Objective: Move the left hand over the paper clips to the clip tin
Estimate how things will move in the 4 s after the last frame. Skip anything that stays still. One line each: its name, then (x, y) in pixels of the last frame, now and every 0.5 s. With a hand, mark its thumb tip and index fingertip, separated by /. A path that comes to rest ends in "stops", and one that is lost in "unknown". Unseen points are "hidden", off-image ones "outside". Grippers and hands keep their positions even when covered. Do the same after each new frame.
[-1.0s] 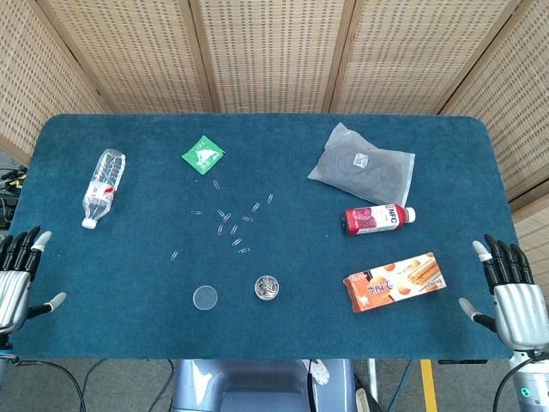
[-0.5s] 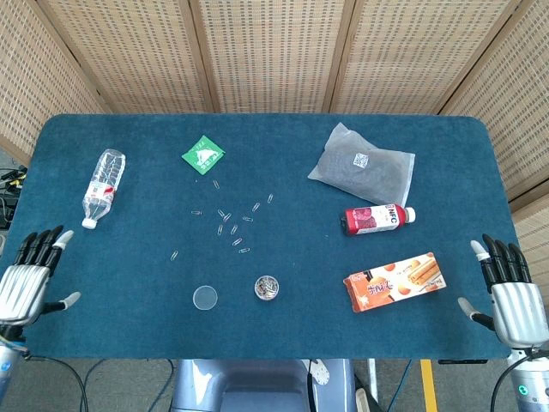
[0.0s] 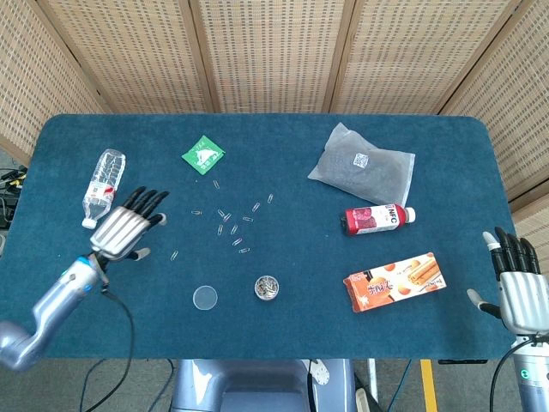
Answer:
left robot hand: (148, 250)/(164, 217) (204, 239)/(220, 217) (217, 230)/(231, 216) (220, 229)/(230, 220) (217, 228)/(226, 219) (220, 231)/(229, 222) (239, 257)/(250, 249) (260, 286)/(270, 280) (267, 288)/(277, 281)
right robot hand: (469, 290)/(485, 233) (480, 286)/(501, 229) (485, 284)/(507, 227) (487, 283)/(509, 227) (487, 284)/(508, 227) stops

